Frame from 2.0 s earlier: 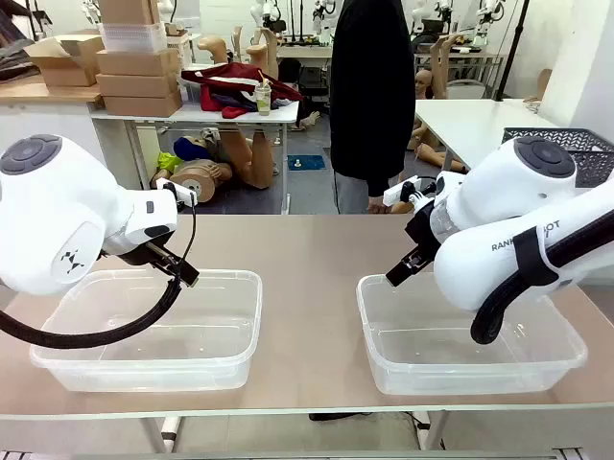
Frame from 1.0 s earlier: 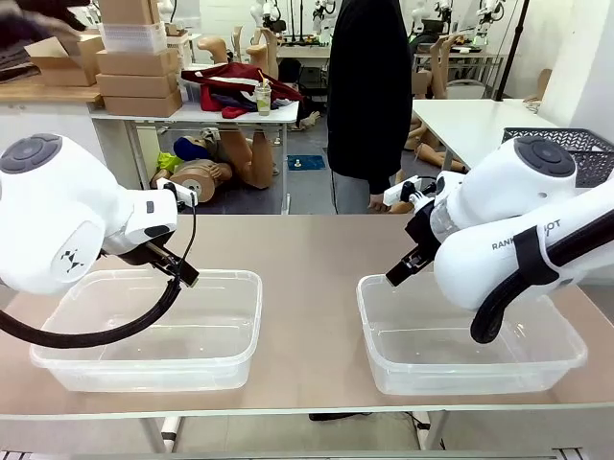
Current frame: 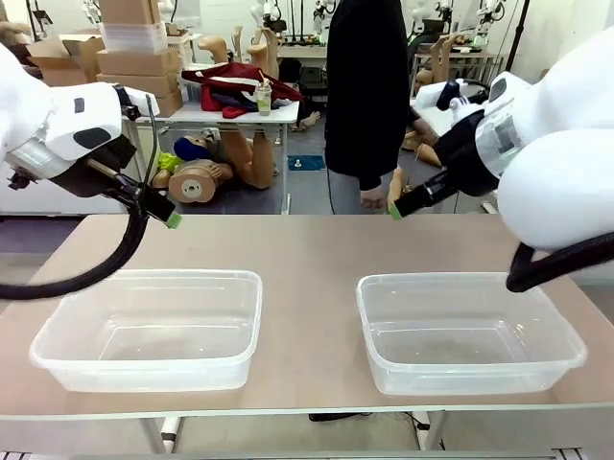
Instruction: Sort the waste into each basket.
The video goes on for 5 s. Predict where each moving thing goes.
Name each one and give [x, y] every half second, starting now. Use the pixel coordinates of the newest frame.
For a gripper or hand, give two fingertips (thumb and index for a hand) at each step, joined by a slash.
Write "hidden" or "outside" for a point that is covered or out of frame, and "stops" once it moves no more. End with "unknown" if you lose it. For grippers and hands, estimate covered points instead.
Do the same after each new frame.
dark perforated basket: hidden [550, 154] hidden [503, 238] stops
crushed red can: hidden hidden hidden [483, 217] [483, 217] [483, 217] [490, 220] [503, 222] [508, 211] [504, 190] hidden
crushed red can: hidden hidden hidden [454, 213] [454, 213] [454, 213] [455, 216] [459, 221] hidden [516, 230] [504, 233]
hand on the left: [384, 201]/[378, 208] [323, 190]/[318, 198] [296, 195]/[291, 201] [313, 199]/[309, 207] [336, 203]/[331, 212] [396, 195]/[391, 206] [485, 198]/[483, 213] [499, 230]/[497, 246] [475, 204]/[469, 218] [497, 205]/[487, 221] [485, 214]/[465, 230]
hand on the right: [429, 135]/[438, 143] outside outside outside [535, 175]/[546, 195] [507, 173]/[522, 195] [477, 187]/[502, 215] [480, 189]/[505, 214] [489, 199]/[513, 209] [488, 183]/[500, 191] [486, 202]/[511, 233]
robot's left gripper: [177, 222]/[141, 204] [93, 145]/[102, 162] [67, 148]/[71, 171] [54, 133]/[65, 159] [62, 181]/[43, 185] [15, 222]/outside [21, 221]/outside [19, 221]/outside [21, 222]/outside [20, 249]/outside [19, 268]/outside
robot's right gripper: [429, 191]/[390, 207] [428, 121]/[405, 105] [421, 193]/[427, 174] [415, 160]/[423, 137] [337, 125]/[334, 84] [268, 179]/[230, 159] [273, 203]/[232, 189] [271, 199]/[230, 184] [272, 203]/[231, 189] [319, 265]/[267, 282] [317, 266]/[265, 283]

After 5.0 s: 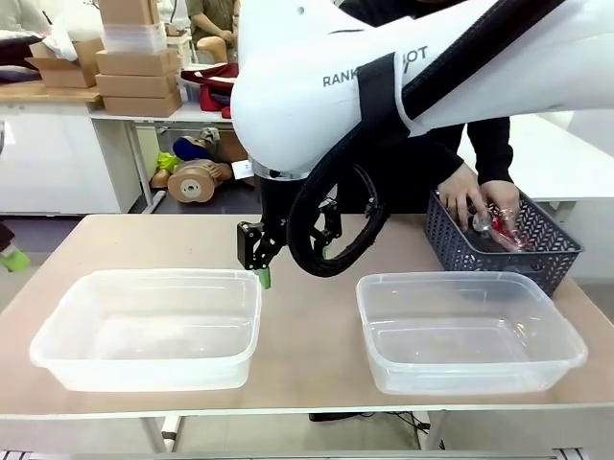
clear plastic bin: [148, 330] [148, 330] [148, 330] [150, 325] [153, 320] [171, 278] [178, 260] [201, 251] [278, 241] [323, 229] [324, 226]
crushed red can: hidden hidden [493, 200] hidden hidden hidden hidden [489, 185] hidden [485, 204] hidden
crushed black can: [479, 241] [479, 241] [479, 241] [477, 240] [474, 239] [474, 239] [477, 239] [481, 237] [497, 240] [488, 240] [472, 236]
hand on the left: [485, 214]/[465, 230] [486, 219]/[470, 234] [487, 225]/[474, 238] [502, 216]/[492, 232] [516, 208]/[510, 226] [531, 249]/[545, 253] [495, 226]/[489, 239] [484, 200]/[477, 224] [499, 217]/[490, 235] [488, 224]/[475, 239] [451, 198]/[443, 214]
hand on the right: [486, 202]/[511, 233] [492, 197]/[509, 220] [498, 193]/[507, 208] [501, 193]/[512, 204] [504, 193]/[517, 201] [489, 176]/[501, 183] [484, 202]/[497, 212] [481, 188]/[489, 205] [475, 180]/[487, 198] [476, 188]/[493, 209] [475, 201]/[490, 221]
robot's left gripper: [19, 268]/outside [64, 309]/[30, 308] [83, 327]/[63, 325] [81, 328]/[63, 327] [78, 324]/[75, 324] [87, 288]/[84, 288] [102, 250]/[99, 250] [97, 259]/[94, 260] [193, 248]/[190, 249] [249, 220]/[246, 220] [241, 218]/[238, 218]
robot's right gripper: [317, 266]/[265, 283] [299, 310]/[246, 323] [277, 328]/[260, 330] [265, 327]/[263, 327] [262, 324]/[259, 324] [289, 270]/[286, 270] [308, 229]/[305, 230] [301, 237]/[298, 237] [382, 222]/[379, 222] [421, 233]/[418, 233] [408, 232]/[405, 232]

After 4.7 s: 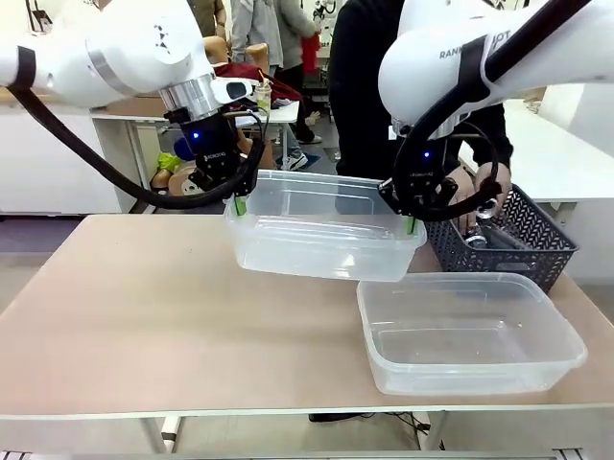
crushed red can: [485, 204] hidden hidden [316, 183] [270, 228] [280, 230] [278, 230] [277, 230] [271, 229] stops
crushed red can: hidden hidden hidden hidden hidden [458, 216] [455, 171] [365, 137] [319, 186] [299, 225] [299, 225]
crushed black can: [476, 238] [470, 235] [464, 233] hidden hidden [322, 187] [328, 236] [328, 236] [343, 236] [349, 236] [343, 236]
clear plastic bottle: [502, 238] [502, 238] [502, 238] [497, 237] [492, 237] stops
hand on the left: [475, 216]/[463, 233] [436, 186]/[429, 201] [396, 157]/[395, 170] [384, 129]/[380, 150] [385, 137]/[380, 153] [334, 158]/[313, 175] [377, 147]/[371, 164] [355, 129]/[348, 153] [343, 142]/[334, 162] [340, 162]/[329, 174] [317, 170]/[307, 178]
hand on the right: [479, 191]/[495, 213] [473, 207]/[487, 226] [467, 224]/[479, 240] [457, 196]/[471, 207] [452, 176]/[463, 183] [458, 207]/[471, 221] [455, 159]/[465, 171] [452, 140]/[455, 159] [477, 149]/[486, 167] [489, 155]/[502, 171] [479, 157]/[490, 171]

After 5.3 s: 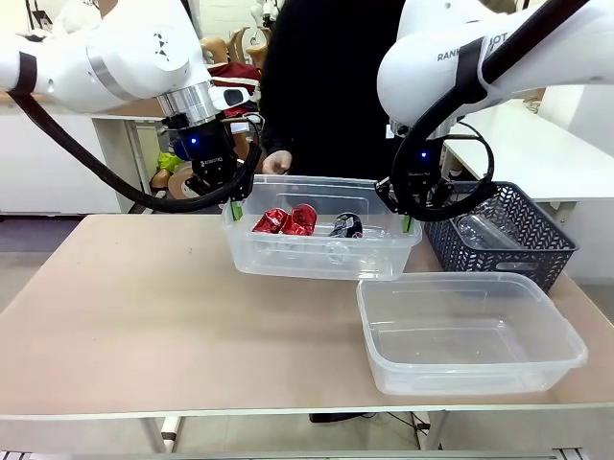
clear plastic bin: [322, 227] [314, 214] [302, 197] [297, 190] [297, 190] [300, 192] [301, 193] [300, 193] [298, 195] [299, 195] [288, 180]
crushed red can: [269, 229] [266, 217] [261, 200] [259, 194] [259, 194] [263, 196] [264, 197] [263, 197] [259, 199] [257, 202] [255, 181]
crushed red can: [299, 225] [300, 216] [301, 203] [301, 197] [301, 197] [304, 200] [305, 201] [304, 200] [301, 203] [299, 203] [293, 185]
crushed black can: [344, 236] [341, 223] [331, 205] [327, 198] [327, 198] [329, 202] [330, 203] [329, 202] [327, 205] [324, 205] [315, 188]
hand on the left: [289, 166]/[280, 175] [260, 158]/[258, 179] [246, 153]/[252, 181] [240, 150]/[249, 182] [240, 150]/[249, 182] [242, 150]/[252, 185] [242, 150]/[251, 187] [242, 150]/[251, 186] [237, 153]/[246, 188] [231, 156]/[240, 192] [225, 144]/[232, 173]
hand on the right: outside [383, 149]/[377, 172] [376, 158]/[359, 187] [373, 162]/[351, 193] [373, 162]/[351, 193] [369, 159]/[352, 195] [364, 158]/[353, 196] [364, 157]/[352, 196] [360, 158]/[348, 197] [354, 158]/[344, 195] [349, 148]/[341, 188]
robot's left gripper: [241, 220]/[238, 220] [234, 192]/[232, 192] [231, 182]/[228, 182] [231, 182]/[229, 182] [239, 180]/[220, 182] [247, 172]/[212, 176] [245, 147]/[208, 156] [247, 155]/[210, 164] [247, 152]/[210, 161] [237, 129]/[196, 144] [220, 194]/[171, 205]
robot's right gripper: [408, 231]/[406, 231] [389, 203]/[387, 203] [372, 194]/[370, 194] [374, 193]/[372, 194] [383, 192]/[365, 192] [393, 172]/[366, 171] [397, 169]/[357, 161] [402, 174]/[361, 166] [401, 172]/[360, 164] [481, 147]/[437, 135] [592, 182]/[541, 183]

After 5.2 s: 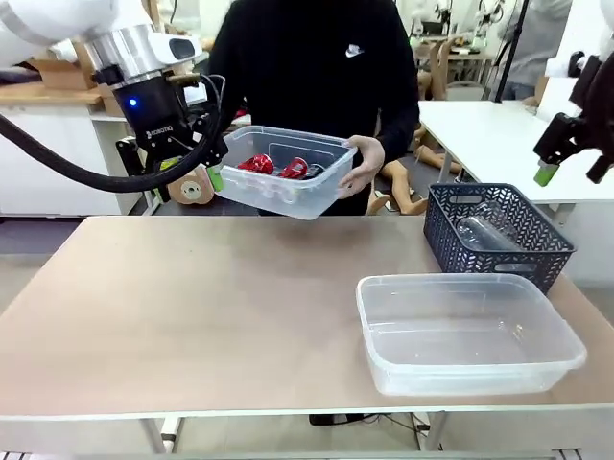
clear plastic bin: [282, 172] [177, 203] [127, 229] stops
clear plastic bin: [471, 333] [471, 333] [471, 333] [471, 333] [471, 333] [471, 333] [469, 333] [467, 332] [473, 327] [477, 282] [483, 280]
crushed red can: [253, 170] [194, 197] [164, 215] stops
crushed red can: [290, 175] [188, 206] [136, 229] stops
crushed black can: [310, 179] [171, 214] [122, 242] stops
clear plastic bottle: [488, 237] [488, 237] [488, 237] [490, 236] [493, 236] [497, 234] [507, 224] [510, 232] [512, 236] hidden hidden
purple-tinted plastic bottle: [499, 221] [499, 221] [499, 221] hidden hidden hidden [485, 234] [479, 233] [475, 233] hidden hidden
hand on the left: [223, 138]/[229, 164] [144, 169]/[135, 176] outside outside outside [483, 222]/[476, 244] [493, 203]/[473, 239] [484, 210]/[467, 230] [478, 215]/[459, 225] [482, 205]/[467, 218] [481, 209]/[469, 220]
hand on the right: [347, 143]/[340, 185] [352, 165]/[354, 192] outside outside outside [491, 216]/[511, 228] [492, 201]/[511, 215] [488, 210]/[516, 223] [487, 214]/[518, 225] [486, 204]/[505, 215] [482, 200]/[515, 211]
robot's left gripper: [219, 190]/[171, 201] [292, 228]/[237, 242] [382, 315]/[326, 320] [395, 321]/[340, 326] [396, 339]/[344, 342] [385, 345]/[354, 346] [378, 347]/[356, 348] [367, 347]/[364, 347] [367, 341]/[365, 341] [360, 297]/[357, 297] [357, 290]/[355, 291]
robot's right gripper: [594, 182]/[542, 183] outside/[564, 228] outside/[585, 345] outside/[582, 338] [590, 340]/[537, 338] [560, 350]/[530, 349] [557, 341]/[535, 339] [549, 341]/[546, 341] [554, 339]/[550, 338] [586, 301]/[583, 300] [580, 286]/[577, 286]

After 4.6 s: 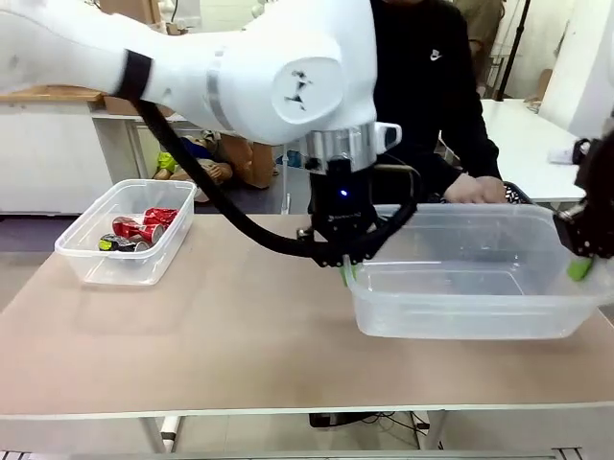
clear plastic bin: [478, 271] [485, 282] [424, 276] [364, 270] [303, 264] [319, 256] [330, 251] stops
clear plastic bottle: hidden hidden hidden hidden [490, 217] [490, 226] [491, 225] [494, 218] [494, 226] [451, 177] [372, 189]
purple-tinted plastic bottle: hidden hidden hidden hidden [473, 233] [477, 235] [481, 236] [487, 236] stops
hand on the left: [483, 203]/[470, 217] [481, 210]/[468, 221] [481, 205]/[470, 221] [481, 201]/[471, 221] [481, 196]/[473, 220] outside outside outside outside [417, 126]/[419, 167] [363, 144]/[334, 180]
hand on the right: [485, 201]/[502, 213] [482, 199]/[518, 211] [480, 191]/[512, 206] [478, 182]/[507, 201] [476, 173]/[501, 195] [478, 189]/[505, 212] [483, 196]/[511, 214] [486, 190]/[508, 202] [486, 207]/[518, 225] outside outside
robot's left gripper: [356, 286]/[353, 287] [358, 293]/[355, 293] [326, 267]/[323, 267] [207, 255]/[205, 256] [201, 283]/[199, 283] [223, 268]/[220, 269] [228, 259]/[226, 260] stops
robot's right gripper: [583, 286]/[579, 286] [581, 288]/[577, 288] [543, 276]/[539, 276] [421, 250]/[418, 250] [398, 260]/[395, 260] [420, 250]/[417, 250] [428, 255]/[425, 255] stops

